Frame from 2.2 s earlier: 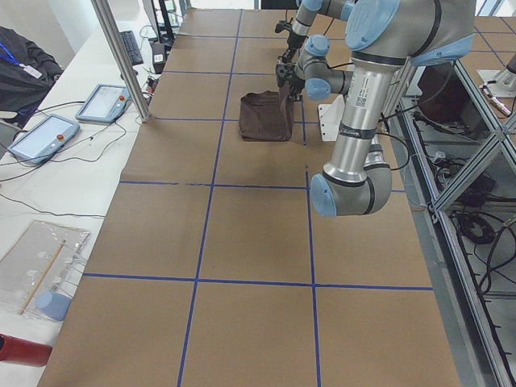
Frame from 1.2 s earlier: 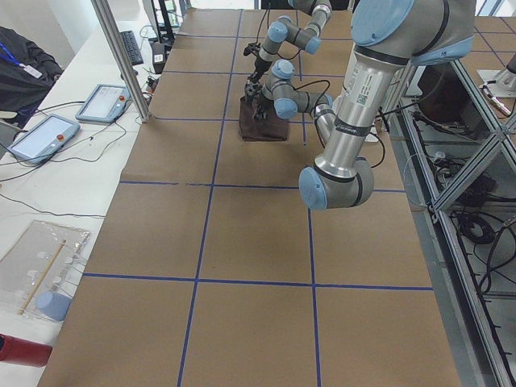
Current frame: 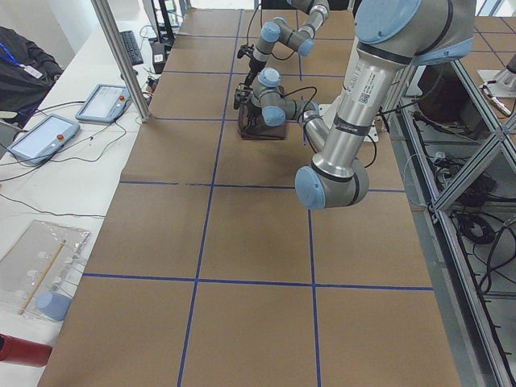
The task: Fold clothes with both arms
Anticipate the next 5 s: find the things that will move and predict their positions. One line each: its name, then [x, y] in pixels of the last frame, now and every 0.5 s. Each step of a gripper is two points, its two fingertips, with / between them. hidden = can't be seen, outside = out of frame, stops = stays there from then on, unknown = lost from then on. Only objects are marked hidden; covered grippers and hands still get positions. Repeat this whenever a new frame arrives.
robot's left gripper: [247, 130]/[248, 119] [245, 134]/[248, 118] [241, 137]/[246, 121] [241, 138]/[245, 122] [241, 138]/[245, 122] [242, 138]/[246, 122] [253, 136]/[256, 120] [266, 135]/[268, 120] [264, 135]/[266, 121] [253, 134]/[254, 121] [225, 139]/[225, 126]
robot's right gripper: [245, 90]/[249, 85] [252, 96]/[256, 87] [257, 108]/[258, 97] [257, 111]/[256, 98] [245, 105]/[245, 91] [218, 95]/[220, 81] [209, 87]/[211, 75] [211, 84]/[214, 73] stops

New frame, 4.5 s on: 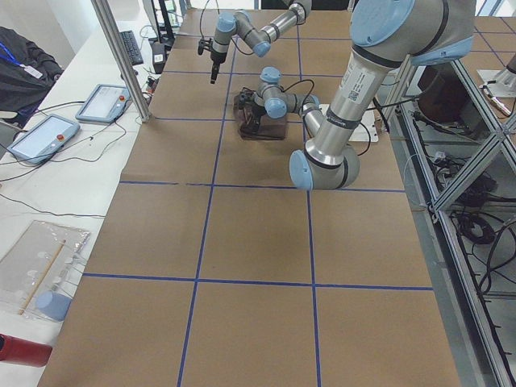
robot's left gripper: [251, 134]/[252, 121] [223, 140]/[223, 127] [212, 140]/[215, 126] [238, 132]/[241, 117] [245, 133]/[246, 122] [239, 137]/[239, 128] [239, 139]/[239, 133] [238, 133]/[239, 129] [239, 133]/[239, 133] [232, 137]/[232, 137] [233, 135]/[233, 128]

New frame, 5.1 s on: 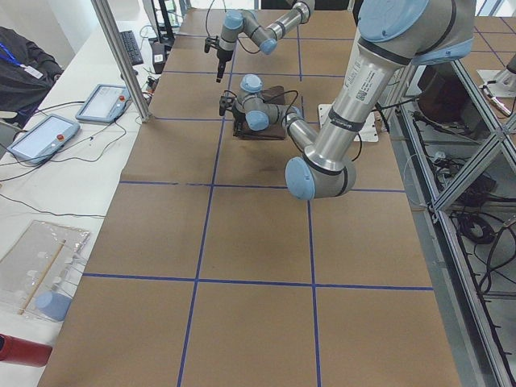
dark brown shirt: [260, 115] [257, 119] [253, 122] [250, 125] stops
robot's left gripper: [235, 135]/[236, 126] [245, 134]/[245, 128] [241, 135]/[241, 135] [227, 143]/[227, 143] [221, 146]/[223, 139] [216, 162]/[225, 146] [209, 195]/[224, 179] [222, 252]/[235, 228] [238, 294]/[248, 266] [252, 303]/[261, 273] [254, 296]/[261, 266]
robot's right gripper: [218, 82]/[220, 72] [218, 82]/[220, 72] [218, 82]/[220, 72] [218, 82]/[220, 72] [220, 81]/[222, 71] [220, 64]/[220, 55] [227, 33]/[224, 25] [246, 11]/[242, 4] [265, 7]/outside stops

